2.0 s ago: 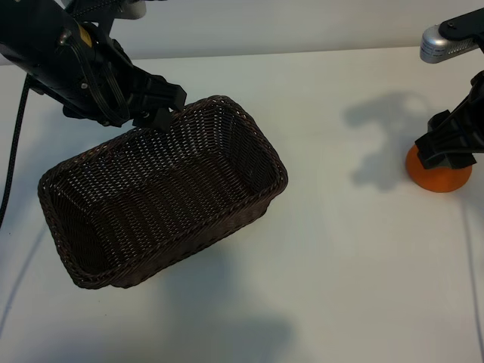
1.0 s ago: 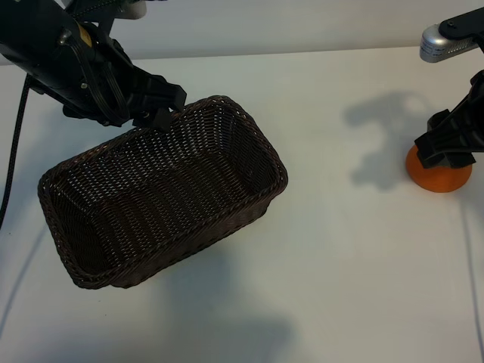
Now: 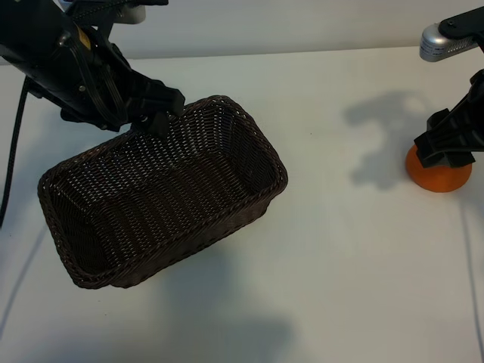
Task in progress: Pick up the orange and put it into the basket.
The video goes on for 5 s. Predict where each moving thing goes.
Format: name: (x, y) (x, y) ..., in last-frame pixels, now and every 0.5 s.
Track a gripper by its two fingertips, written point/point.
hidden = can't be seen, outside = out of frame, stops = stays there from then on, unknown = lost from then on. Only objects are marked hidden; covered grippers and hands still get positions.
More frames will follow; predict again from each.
dark brown wicker basket: (163, 192) (163, 192) (163, 192) (163, 192) (163, 192) (163, 192) (163, 192) (163, 192) (163, 192) (164, 193) (170, 200)
robot's left gripper: (125, 121)/(166, 127) (82, 131)/(128, 133) (43, 204)/(88, 194) (42, 221)/(84, 204) (42, 232)/(85, 216) (29, 234)/(74, 219) (20, 230)/(65, 215) (38, 225)/(80, 209) (46, 232)/(84, 215) (70, 246)/(105, 231) (78, 244)/(103, 233)

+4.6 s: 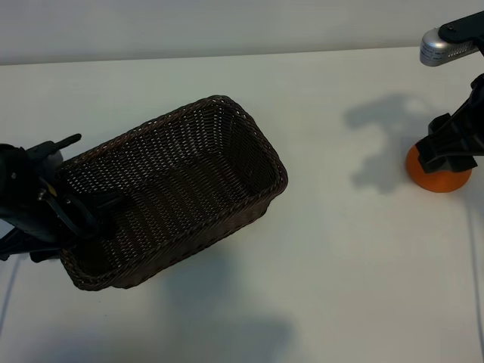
dark brown wicker basket: (164, 193) (172, 203) (171, 206) (167, 193) (174, 165) (207, 145) (247, 128) (247, 136) (247, 144) (247, 151) (248, 151)
robot's left gripper: (72, 249)/(106, 234) (78, 243)/(103, 233) (79, 233)/(103, 222) (63, 199)/(81, 189) (77, 172)/(92, 159) (96, 123)/(111, 111) (158, 130)/(174, 119) (161, 150)/(176, 141) (162, 152)/(177, 142) (160, 154)/(181, 141) (145, 135)/(180, 120)

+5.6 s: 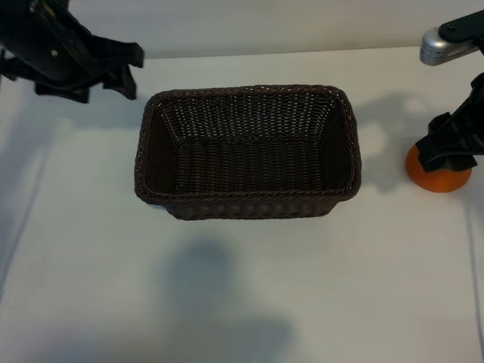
robot's left gripper: (90, 91)/(131, 89) outside/(26, 73) outside outside outside outside outside outside outside outside outside
robot's right gripper: (427, 162)/(467, 147) (428, 162)/(467, 148) (428, 163)/(468, 150) (430, 165)/(471, 151) (431, 165)/(471, 151) (431, 165)/(471, 150) (431, 165)/(471, 150) (430, 163)/(471, 149) (430, 163)/(470, 148) (429, 154)/(469, 139) (432, 138)/(474, 127)

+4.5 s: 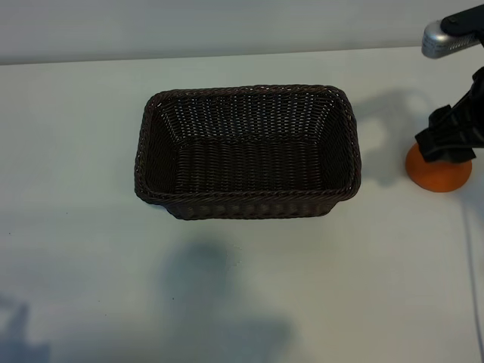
orange: (439, 164) (439, 164) (439, 164) (439, 165) (439, 166) (453, 147) (471, 113) (411, 92) (347, 120) (290, 158) (286, 165)
robot's right gripper: (429, 152)/(469, 138) (431, 139)/(473, 127) (423, 144)/(463, 137) (423, 152)/(461, 147) (435, 162)/(441, 162) (451, 145)/(458, 145) (481, 101)/outside (421, 68)/(427, 67) (317, 90)/(322, 87) (285, 145)/(290, 142) (282, 163)/(287, 160)

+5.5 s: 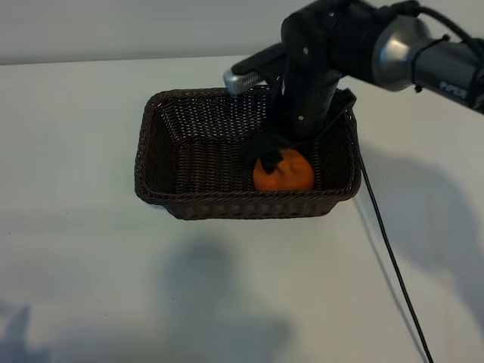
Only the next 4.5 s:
robot's right gripper: (268, 167)/(305, 148) (283, 106)/(320, 88) (438, 60)/(479, 53) outside outside outside outside outside outside outside

